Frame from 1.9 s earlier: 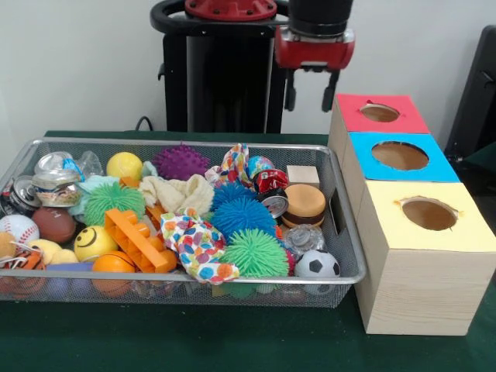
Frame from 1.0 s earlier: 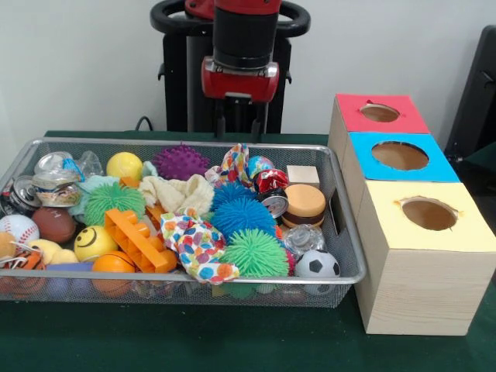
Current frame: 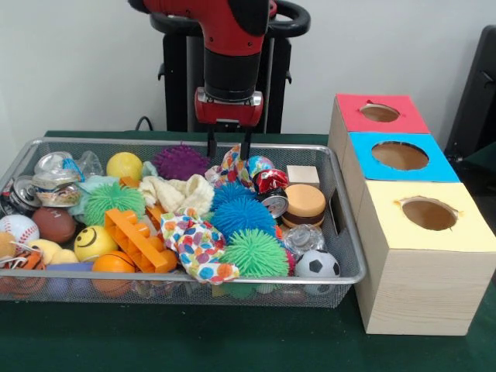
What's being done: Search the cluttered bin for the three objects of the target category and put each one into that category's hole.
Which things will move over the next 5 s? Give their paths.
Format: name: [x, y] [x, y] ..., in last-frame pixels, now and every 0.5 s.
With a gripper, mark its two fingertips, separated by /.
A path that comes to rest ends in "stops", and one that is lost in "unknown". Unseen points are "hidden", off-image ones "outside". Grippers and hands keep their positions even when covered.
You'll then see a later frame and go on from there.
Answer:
polka dot paper napkin: [233, 171] [232, 174] [231, 177] [231, 170] [233, 149] [263, 129] [357, 128] [435, 138] [448, 166] [437, 180] [435, 183]
crushed red and black soda can: [271, 193] [271, 193] [270, 194] [272, 193] [283, 205] [290, 212] stops
gripper: [238, 156]/[215, 155] [241, 158]/[218, 158] [232, 168]/[232, 168] [236, 150]/[236, 150] [237, 115]/[237, 115] [279, 90]/[279, 90] [371, 92]/[371, 92] [442, 103]/[442, 103] [445, 140]/[445, 140] [410, 169]/[410, 169] [403, 177]/[403, 177]

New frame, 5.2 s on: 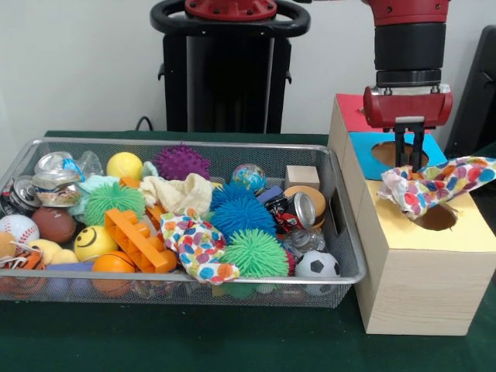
polka dot paper napkin: [435, 184] [435, 190] [438, 198] [441, 202] [444, 203] [444, 202] [443, 202] [441, 187] [445, 192] stops
gripper: [403, 177]/[403, 177] [403, 179]/[403, 179] [411, 186]/[411, 186] [430, 195]/[430, 195] [441, 195]/[440, 195] [452, 191]/[419, 191] [434, 182]/[402, 180] [420, 140]/[388, 137] [419, 134]/[386, 131] [426, 133]/[392, 131] [457, 135]/[420, 133]

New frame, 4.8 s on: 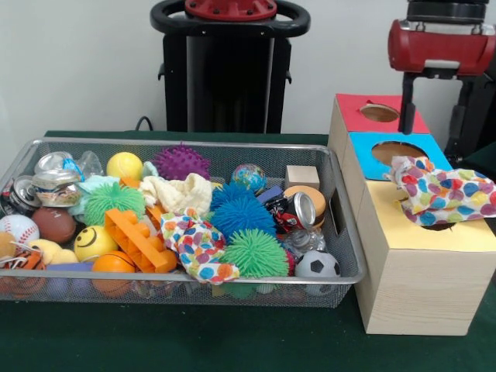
gripper: [442, 135]/[406, 133] [476, 135]/[438, 134] [480, 144]/[442, 142] [454, 145]/[454, 145] [447, 146]/[447, 146] [423, 157]/[423, 157] [397, 170]/[397, 170] [394, 172]/[394, 172] [412, 189]/[412, 189] [433, 209]/[433, 209] [420, 227]/[420, 227]

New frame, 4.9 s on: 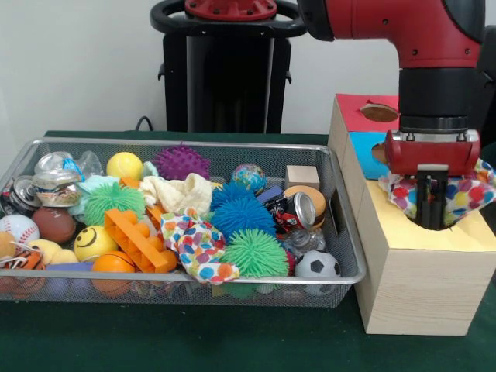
gripper: [424, 226]/[424, 226] [415, 222]/[415, 222] [411, 214]/[411, 214] [406, 211]/[406, 211] [431, 179]/[431, 179] [460, 163]/[460, 163] [443, 158]/[443, 158] [408, 151]/[408, 151] [394, 154]/[394, 154] [397, 157]/[397, 157] [395, 170]/[395, 170]

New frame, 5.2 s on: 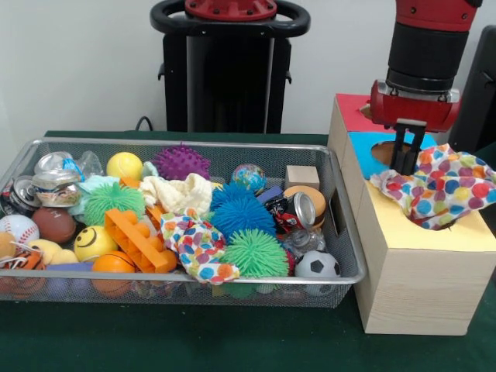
polka dot paper napkin: [439, 187] [441, 189] [443, 190] [443, 190] [443, 190] [443, 191] [443, 191] [444, 190] [453, 192] [477, 217] [477, 227]
gripper: [394, 174]/[394, 174] [400, 178]/[400, 178] [404, 182]/[404, 182] [405, 182]/[405, 182] [405, 183]/[405, 183] [405, 183]/[405, 183] [406, 183]/[406, 183] [408, 182]/[408, 182] [417, 181]/[417, 181] [448, 188]/[448, 188] [441, 206]/[441, 206]

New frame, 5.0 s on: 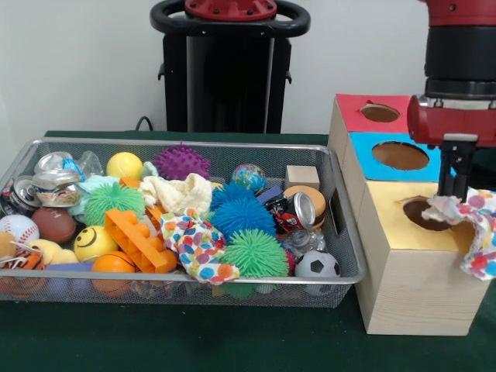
polka dot paper napkin: [477, 227] [457, 222] [451, 219] [451, 218] [451, 218] [453, 213] [454, 208] stops
gripper: [438, 209]/[438, 209] [405, 233]/[405, 233] [404, 242]/[404, 242] [404, 243]/[404, 243] [405, 244]/[405, 244] [419, 205]/[419, 205] [427, 178]/[427, 178] [422, 177]/[422, 177] [426, 172]/[426, 172] [439, 163]/[439, 163] [452, 152]/[452, 152]

